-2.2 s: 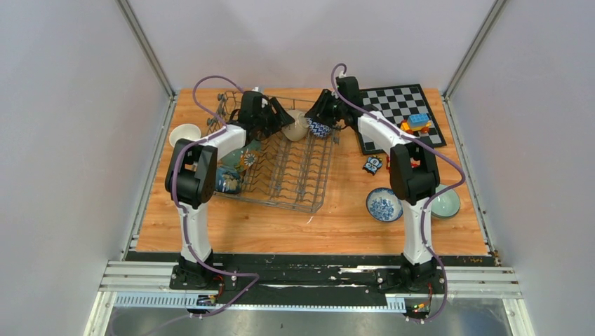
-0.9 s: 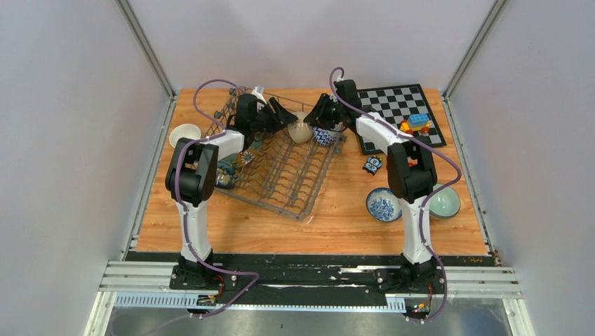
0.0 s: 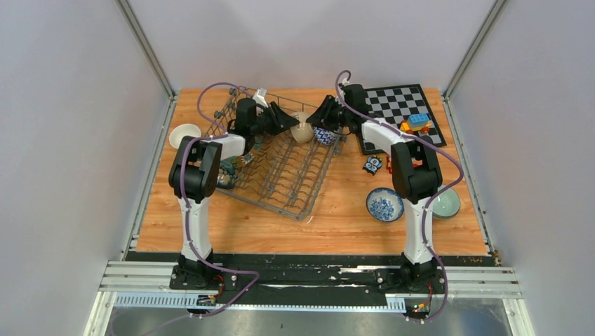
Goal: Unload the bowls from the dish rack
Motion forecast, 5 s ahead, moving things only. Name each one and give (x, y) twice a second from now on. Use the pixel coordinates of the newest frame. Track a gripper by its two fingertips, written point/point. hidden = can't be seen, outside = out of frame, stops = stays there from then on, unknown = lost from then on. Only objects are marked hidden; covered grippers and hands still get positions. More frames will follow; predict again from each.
cream bowl: (301, 128) (303, 128) (303, 129) (305, 129) (304, 130) (300, 125) (298, 143) (291, 179) (291, 196) (292, 216) (292, 220)
robot's left gripper: (296, 125)/(300, 122) (302, 123)/(304, 122) (304, 123)/(305, 122) (308, 123)/(308, 123) (307, 124)/(307, 124) (304, 120)/(305, 120) (315, 148)/(315, 148) (298, 200)/(298, 202) (290, 214)/(289, 215) (285, 236)/(285, 237) (285, 240)/(284, 242)
robot's right gripper: (307, 121)/(312, 125) (308, 118)/(313, 122) (308, 119)/(313, 123) (307, 118)/(315, 123) (309, 117)/(318, 122) (326, 113)/(338, 117) (353, 134)/(367, 133) (351, 158)/(363, 153) (312, 181)/(325, 170) (302, 197)/(313, 184) (304, 210)/(312, 198)

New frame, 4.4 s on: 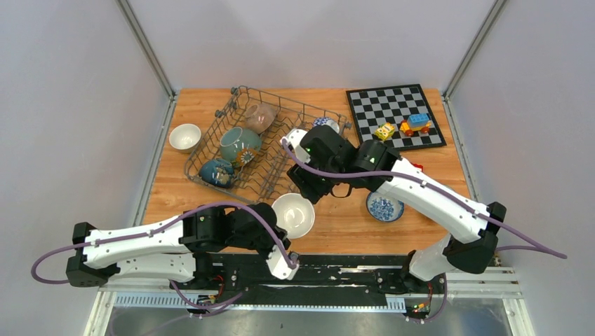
cream bowl: (292, 215) (292, 219) (291, 222) (292, 219) (298, 211) (315, 191) (323, 179) (323, 175) (321, 177) stops
robot's left gripper: (286, 234)/(285, 235) (285, 240)/(284, 242) (285, 241)/(284, 242) (285, 240)/(285, 241) (294, 219)/(288, 246) (279, 185)/(298, 215) (272, 163)/(301, 164) (270, 167)/(299, 158) (289, 174)/(315, 170) (296, 178)/(309, 177) (301, 176)/(303, 176)
robot's right gripper: (303, 195)/(314, 181) (304, 208)/(312, 196) (303, 215)/(309, 208) (303, 213)/(307, 209) (307, 207)/(308, 206) (330, 179)/(331, 178) (342, 176)/(343, 176) (341, 177)/(342, 177) (339, 179)/(340, 179) (338, 180)/(339, 180) (334, 181)/(336, 181)

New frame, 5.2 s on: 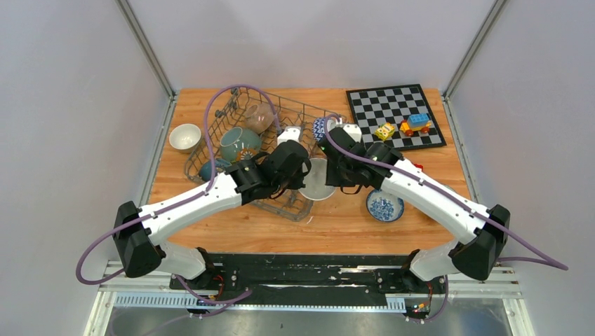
cream bowl: (316, 179) (276, 149) (236, 137) (196, 125) (179, 122) (181, 127) (183, 131) stops
robot's left gripper: (301, 176)/(303, 176) (259, 152)/(261, 152) (188, 136)/(189, 135) (169, 130)/(170, 129) (171, 139)/(171, 138) (173, 142)/(173, 141) (174, 146)/(174, 145) (174, 146)/(175, 144) (175, 144)/(177, 140) (172, 143)/(177, 135) (171, 141)/(174, 137)
robot's right gripper: (329, 180)/(338, 180) (328, 170)/(357, 165) (333, 202)/(355, 194) (332, 206)/(353, 196) (333, 205)/(353, 196) (333, 204)/(354, 195) (334, 204)/(354, 195) (335, 205)/(355, 197) stops

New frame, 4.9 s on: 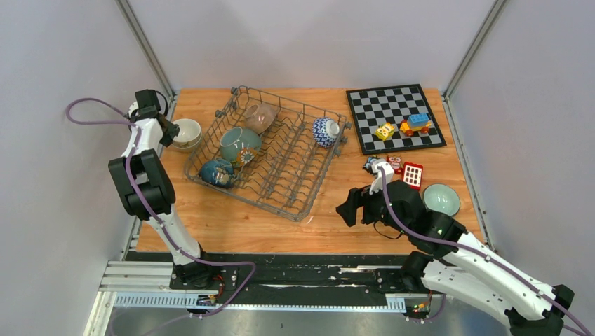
robot's left gripper: (171, 141)/(175, 136) (174, 140)/(174, 140) (175, 133)/(175, 133) (174, 141)/(174, 141) (174, 140)/(174, 140) (174, 143)/(175, 141) (173, 145)/(179, 134) (162, 135)/(176, 112) (232, 118)/(263, 118) (257, 160)/(283, 167) (290, 149)/(313, 154)
robot's right gripper: (337, 207)/(358, 199) (337, 208)/(358, 200) (337, 208)/(357, 200) (337, 208)/(357, 200) (336, 208)/(357, 201) (336, 208)/(357, 201) (336, 208)/(357, 201) (335, 207)/(357, 197) (339, 185)/(364, 175) (343, 146)/(363, 145) (336, 137)/(354, 141)

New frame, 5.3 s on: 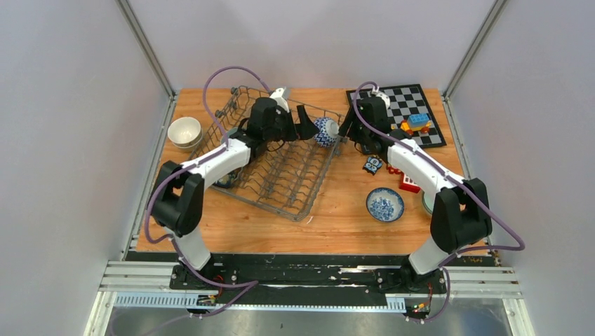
robot's left gripper: (299, 131)/(319, 130) (306, 121)/(324, 119) (309, 126)/(323, 123) (311, 129)/(323, 127) (316, 129)/(325, 127) (320, 128)/(326, 126) (324, 129)/(328, 127) stops
robot's right gripper: (340, 129)/(356, 134) (336, 129)/(350, 135) (334, 124)/(345, 130) (330, 120)/(339, 125) (330, 121)/(338, 126) (333, 123)/(340, 127) stops

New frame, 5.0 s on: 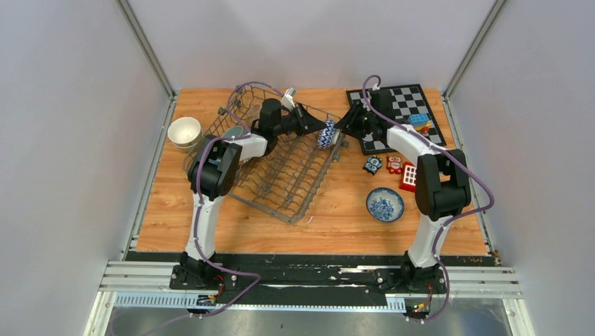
blue zigzag bowl with red interior: (328, 134) (330, 139) (329, 138) (329, 138) (330, 123) (327, 118) (326, 136) (301, 173) (294, 197) (298, 213) (300, 225)
robot's left gripper: (326, 126)/(326, 125) (329, 131)/(332, 129) (330, 136)/(332, 135) (332, 134)/(332, 134) (328, 119)/(328, 119) (324, 113)/(324, 113) (327, 128)/(327, 128) (302, 201)/(302, 201) (300, 232)/(300, 232) (296, 243)/(296, 243) (294, 244)/(294, 244)
robot's right gripper: (335, 126)/(342, 131) (334, 128)/(340, 132) (337, 126)/(344, 132) (343, 121)/(351, 127) (343, 128)/(350, 134) (346, 120)/(354, 126) (360, 134)/(371, 135) (365, 165)/(380, 161) (321, 190)/(335, 178) (308, 202)/(319, 190) (310, 210)/(316, 201)

